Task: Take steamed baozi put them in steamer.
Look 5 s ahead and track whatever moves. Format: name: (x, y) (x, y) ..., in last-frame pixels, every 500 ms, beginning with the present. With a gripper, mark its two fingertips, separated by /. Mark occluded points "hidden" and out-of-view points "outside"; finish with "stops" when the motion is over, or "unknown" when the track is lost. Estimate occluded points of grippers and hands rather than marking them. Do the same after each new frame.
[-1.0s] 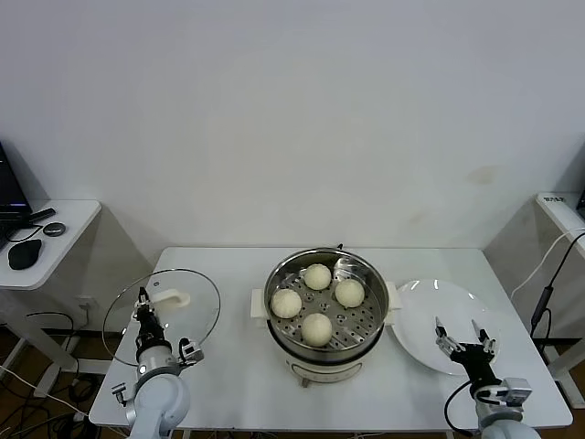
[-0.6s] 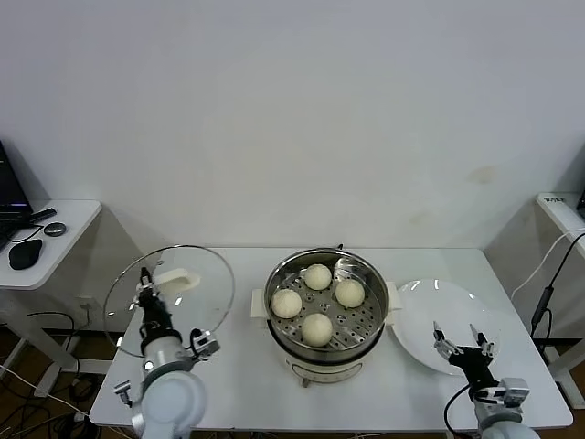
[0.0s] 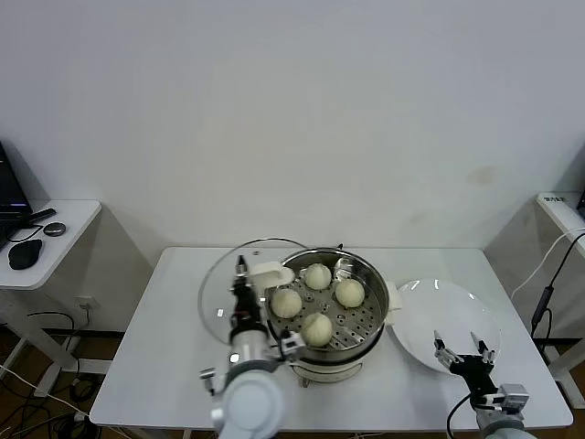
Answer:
glass lid with white handle: (265, 295) (321, 293) (330, 296) (327, 299) stops
robot's left gripper: (238, 256)/(239, 259) (308, 251)/(309, 254) (317, 254)/(318, 257) (318, 261)/(318, 264) (317, 262)/(317, 265) (318, 263)/(318, 270) (320, 264)/(323, 287) (262, 263)/(282, 290) (206, 292)/(245, 312) (184, 329)/(224, 339) (190, 344)/(229, 353)
robot's right gripper: (476, 332)/(440, 328) (476, 333)/(441, 330) (475, 331)/(439, 328) (473, 331)/(438, 328) (471, 331)/(436, 328) (471, 330)/(436, 327) (476, 331)/(441, 327) (476, 331)/(440, 328) (459, 334)/(423, 333) (458, 343)/(423, 341) (462, 350)/(425, 349)

